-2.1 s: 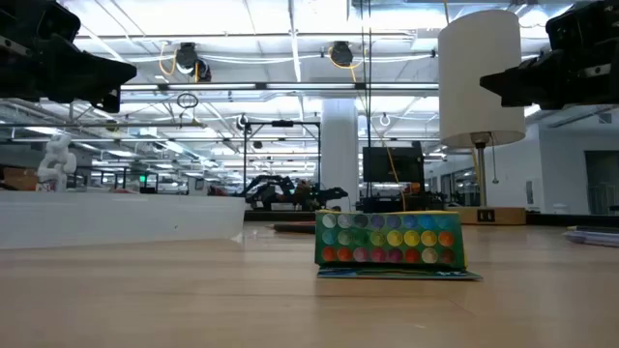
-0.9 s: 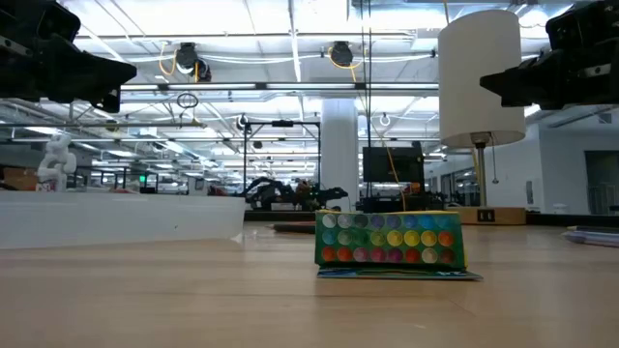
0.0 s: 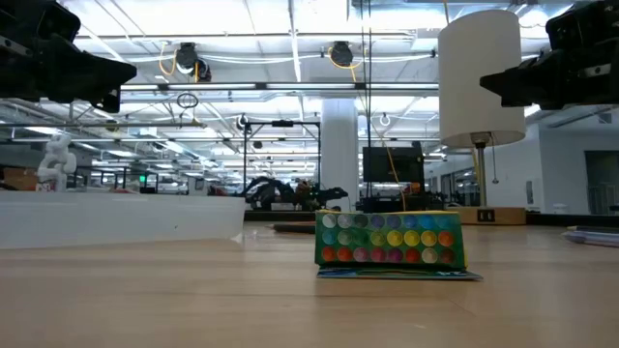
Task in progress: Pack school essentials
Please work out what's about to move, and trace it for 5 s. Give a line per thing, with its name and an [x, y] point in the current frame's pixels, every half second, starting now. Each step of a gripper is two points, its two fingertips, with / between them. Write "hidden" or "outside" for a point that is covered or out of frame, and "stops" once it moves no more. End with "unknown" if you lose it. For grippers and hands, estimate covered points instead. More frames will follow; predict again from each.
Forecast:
robot's left gripper: [134, 72]/[132, 70] [134, 72]/[131, 70] [134, 72]/[132, 70] [134, 72]/[132, 70] [134, 72]/[131, 71] [135, 72]/[133, 71] [135, 65]/[133, 63] outside outside [186, 36]/[185, 35] [190, 37]/[188, 36]
robot's right gripper: [483, 104]/[483, 104] [483, 104]/[483, 104] [483, 103]/[483, 103] [483, 85]/[483, 85] [462, 12]/[462, 12] outside outside outside [429, 54]/[429, 54] [501, 152]/[501, 152] [552, 190]/[556, 184]

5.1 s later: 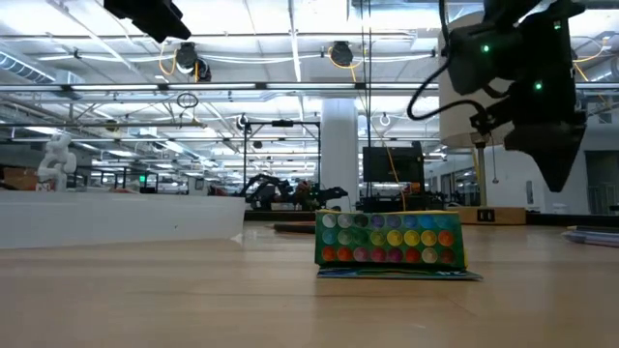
dark gray pen: [607, 230] [607, 230] [607, 230] [605, 230] [585, 229] [542, 222] [516, 210] [491, 191] [451, 145] [407, 76] [389, 21]
robot's left gripper: [190, 37]/[188, 35] [192, 34]/[190, 33] [193, 32]/[192, 31] [193, 32]/[192, 31] [196, 29]/[194, 27] [200, 23]/[198, 22] [218, 26]/[217, 25] [245, 48]/[244, 47] [278, 70]/[274, 65] [336, 67]/[338, 59] [370, 52]/[376, 35]
robot's right gripper: [560, 192]/[565, 184] [604, 218]/[610, 204] outside [617, 243]/outside [564, 236]/[565, 236] [516, 225]/[517, 225] [469, 200]/[469, 201] [450, 184]/[450, 185] [422, 132]/[422, 132] [390, 46]/[390, 47] outside

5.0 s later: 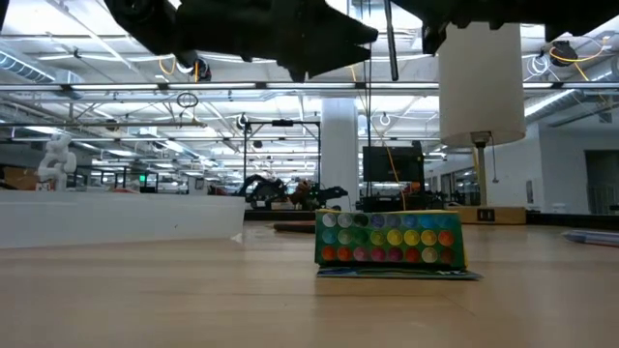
dark gray pen: [389, 21] [382, 10] [372, 9] [372, 8] [334, 8] [261, 23] [199, 86] [152, 159] [121, 170] [112, 177] [108, 190]
robot's left gripper: [370, 52]/[376, 35] [367, 46]/[379, 20] [372, 44]/[381, 24] [377, 37]/[377, 35] [345, 39]/[345, 38] [243, 27]/[243, 26] [162, 129]/[162, 128] [107, 180]/[107, 179] [73, 184]/[73, 184] [57, 188]/[56, 187] [56, 207]/[54, 206]
robot's right gripper: outside outside outside outside outside/[376, 15] [402, 35]/[397, 51] [401, 48]/[400, 60] [402, 52]/[401, 64] stops

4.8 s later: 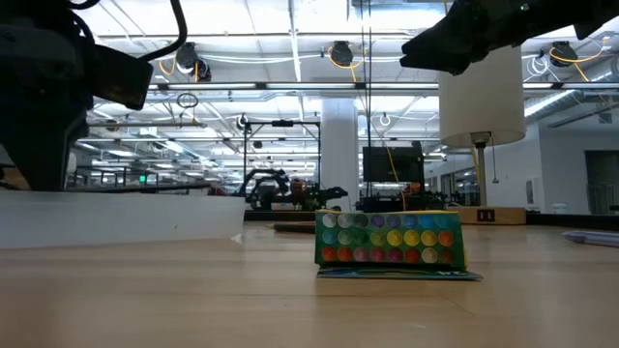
robot's left gripper: [53, 206]/[51, 205] [56, 207]/[54, 206] [55, 205]/[50, 203] [172, 113]/[168, 107] [218, 89]/[217, 88] [210, 102]/[211, 97] [240, 79]/[246, 68] [230, 64]/[234, 51] [232, 60]/[236, 48] [245, 63]/[250, 53] [245, 63]/[250, 53]
robot's right gripper: [403, 55]/[402, 67] [403, 55]/[402, 67] [404, 59]/[403, 71] [394, 68]/[396, 78] [342, 110]/[345, 113] [309, 157]/[308, 154] [309, 177]/[307, 175] [303, 170]/[302, 169] [309, 176]/[306, 175] [322, 188]/[318, 187] [322, 222]/[318, 220]

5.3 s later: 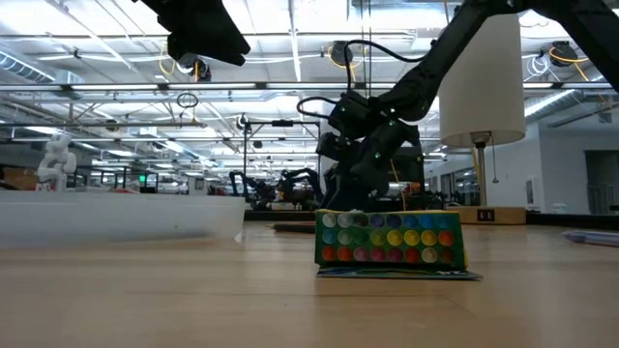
yellow pencil with pink eraser: [311, 226] [311, 226] [311, 226] [311, 226] [316, 226] [319, 226] [316, 225] [315, 224] [315, 224] [314, 213] [311, 178]
robot's left gripper: [245, 62]/[249, 52] [243, 56]/[247, 46] [242, 53]/[245, 42] [243, 53]/[245, 42] [243, 52]/[246, 42] [244, 51]/[247, 40] [244, 51]/[247, 40] [244, 50]/[246, 39] [243, 50]/[246, 39] [244, 50]/[245, 40] [242, 62]/[243, 55]
robot's right gripper: [322, 224]/[318, 222] [316, 216]/[313, 214] [328, 226]/[325, 224] [330, 228]/[330, 227] [337, 229]/[335, 227] [339, 230]/[335, 226] [333, 224]/[332, 223] [340, 222]/[338, 219] [350, 228]/[349, 227] [348, 218]/[348, 218] [340, 185]/[340, 185]

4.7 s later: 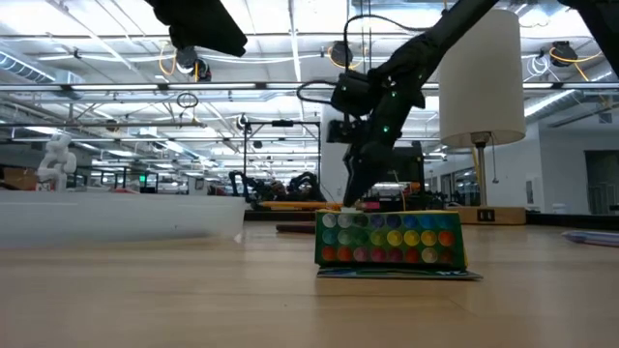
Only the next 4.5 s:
yellow pencil with pink eraser: [313, 205] [309, 159] [305, 144] [300, 129] [305, 158] [313, 197] [339, 223] hidden hidden hidden
robot's left gripper: [245, 53]/[247, 45] [232, 75]/[231, 69] [246, 84]/[244, 81] [255, 111]/[253, 110] [255, 111]/[253, 109] [250, 84]/[250, 78] [222, 63]/[221, 54] [221, 96]/[221, 92] [233, 107]/[234, 102] [232, 108]/[233, 103]
robot's right gripper: [346, 206]/[346, 206] [336, 164]/[336, 164] [332, 135]/[331, 134] [333, 135]/[333, 135] [333, 134]/[332, 134] [333, 133]/[333, 133] [349, 166]/[348, 166] [339, 185]/[340, 185] [338, 220]/[341, 219] [345, 225]/[349, 223]

